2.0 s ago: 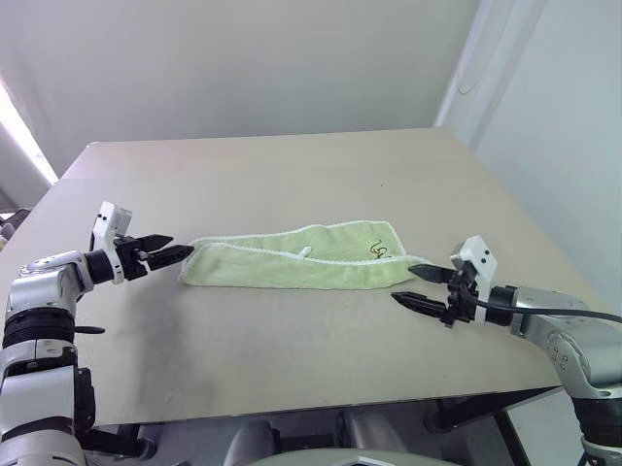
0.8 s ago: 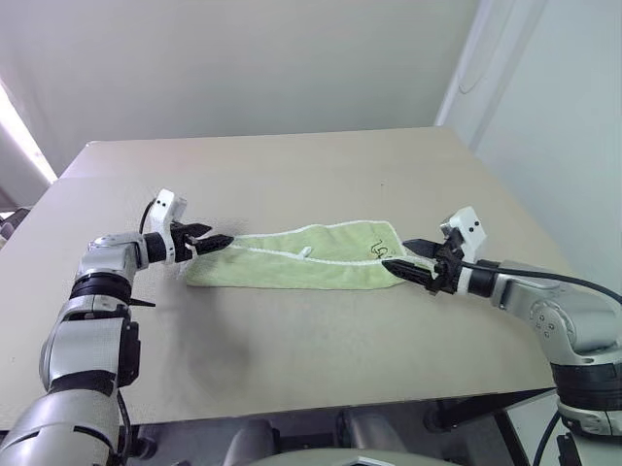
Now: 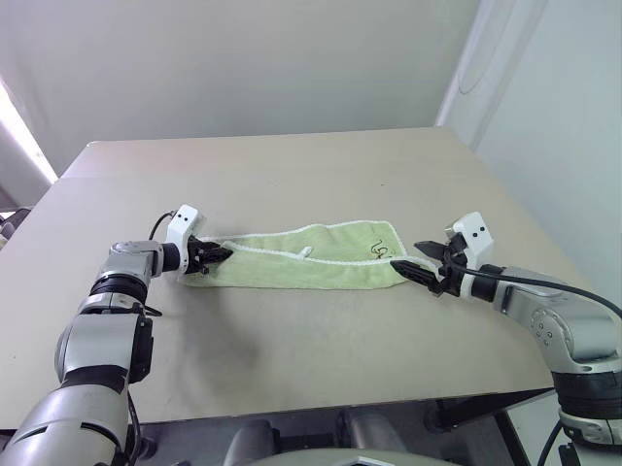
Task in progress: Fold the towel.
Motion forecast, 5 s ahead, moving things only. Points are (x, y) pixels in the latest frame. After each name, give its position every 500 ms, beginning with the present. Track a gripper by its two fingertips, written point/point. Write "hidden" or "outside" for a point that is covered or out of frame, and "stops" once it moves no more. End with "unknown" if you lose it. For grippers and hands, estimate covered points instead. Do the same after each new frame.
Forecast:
light green towel: (308, 259) (306, 256) (302, 235) (297, 208) (307, 181) (305, 226) (294, 280) (293, 293) (294, 288) (297, 286) (302, 285)
left gripper: (233, 252)/(221, 246) (223, 239)/(217, 236) (214, 210)/(210, 207) (207, 173)/(202, 170) (202, 136)/(197, 134) (200, 200)/(196, 197) (175, 291)/(171, 288) (170, 283)/(166, 281) (189, 263)/(185, 260) (197, 254)/(187, 248) (195, 238)/(171, 224)
right gripper: (390, 262)/(414, 245) (393, 264)/(416, 246) (403, 232)/(420, 219) (416, 191)/(425, 184) (433, 152)/(437, 150) (425, 213)/(432, 209) (424, 286)/(431, 282) (420, 296)/(427, 290) (403, 273)/(408, 268) (403, 267)/(415, 260) (407, 252)/(433, 242)

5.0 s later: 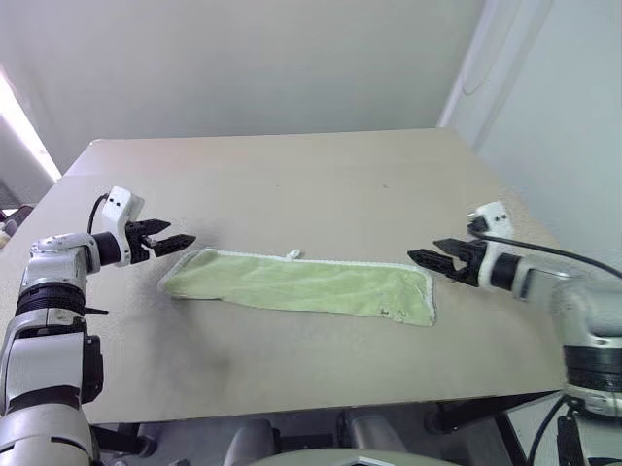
light green towel: (302, 285) (298, 284) (294, 284) (294, 283) (308, 282) (355, 289) (331, 290) (325, 289) (320, 289) stops
left gripper: (195, 238)/(171, 224) (237, 260)/(223, 236) (251, 288)/(246, 254) (250, 285)/(243, 252) (248, 280)/(239, 249) (246, 277)/(235, 248) (245, 273)/(233, 244) (245, 274)/(233, 245) (244, 274)/(232, 245) (228, 289)/(212, 269) (234, 295)/(225, 289)
right gripper: (407, 252)/(433, 242) (410, 323)/(419, 332) (403, 290)/(419, 317) (399, 291)/(409, 306) (422, 288)/(428, 294) (470, 291)/(475, 296) (398, 281)/(402, 283) (347, 291)/(352, 289) (319, 296)/(339, 286) (320, 277)/(345, 263) (325, 260)/(350, 253)

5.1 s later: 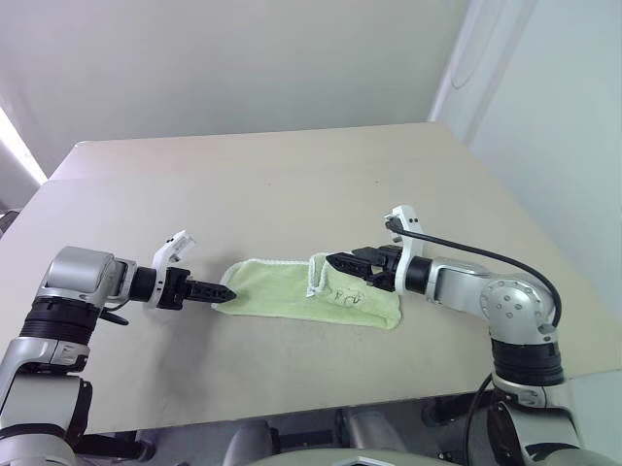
light green towel: (315, 289) (315, 289) (300, 286) (281, 282) (293, 289) (302, 290) (303, 292) (303, 291) (304, 293) (306, 294) (313, 294)
left gripper: (236, 296)/(229, 292) (245, 291)/(224, 298) (226, 279)/(212, 283) (201, 263)/(196, 263) (245, 267)/(242, 266) (292, 281)/(292, 273) (303, 309)/(311, 281) (295, 294)/(300, 266) (308, 303)/(312, 278) (313, 289)/(313, 284) (327, 284)/(326, 280)
right gripper: (326, 257)/(351, 251) (370, 309)/(387, 270) (376, 309)/(393, 272) (378, 314)/(395, 277) (375, 314)/(393, 277) (373, 317)/(390, 278) (376, 321)/(393, 283) (374, 317)/(393, 279) (375, 314)/(395, 277) stops

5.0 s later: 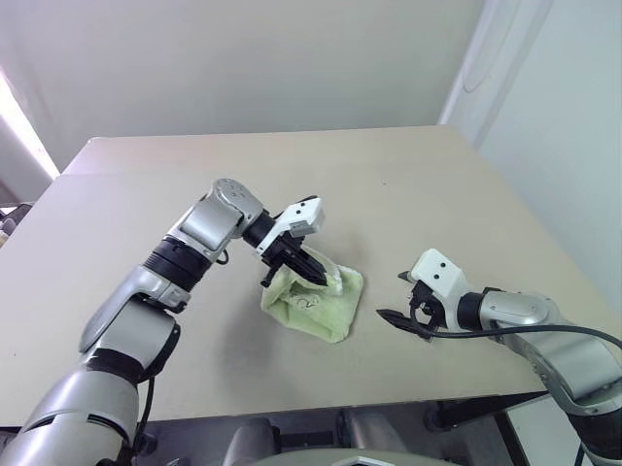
left gripper: (327, 284)/(326, 280) (340, 285)/(340, 280) (323, 325)/(329, 314) (310, 328)/(328, 294) (299, 276)/(308, 245) (289, 297)/(292, 265) (290, 306)/(292, 273) (271, 298)/(274, 266) (258, 303)/(260, 271) (259, 303)/(260, 271) (266, 298)/(266, 265)
right gripper: (376, 311)/(398, 276) (378, 310)/(400, 276) (380, 308)/(404, 274) (378, 299)/(401, 266) (350, 273)/(375, 243) (307, 290)/(328, 262) (306, 309)/(327, 276) (311, 319)/(325, 280) (304, 348)/(308, 299) (306, 340)/(309, 294) (307, 334)/(308, 294)

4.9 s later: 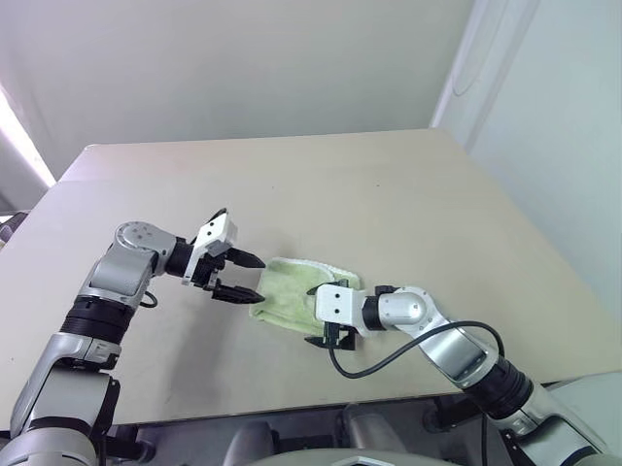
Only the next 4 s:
light green towel: (306, 299) (307, 294) (319, 272) (375, 201) (384, 214) (380, 231) (375, 249) stops
left gripper: (265, 299)/(265, 266) (269, 294)/(269, 259) (270, 280)/(264, 247) (260, 285)/(256, 252) (259, 285)/(254, 253) (259, 286)/(253, 254) (259, 286)/(253, 255) (254, 271)/(244, 242) (245, 255)/(232, 229)
right gripper: (304, 339)/(306, 292) (317, 313)/(316, 300) (329, 278)/(329, 269) (387, 208)/(388, 201) (382, 211)/(392, 204) (367, 217)/(386, 210) (352, 223)/(380, 216) (363, 241)/(389, 226) (376, 255)/(398, 233)

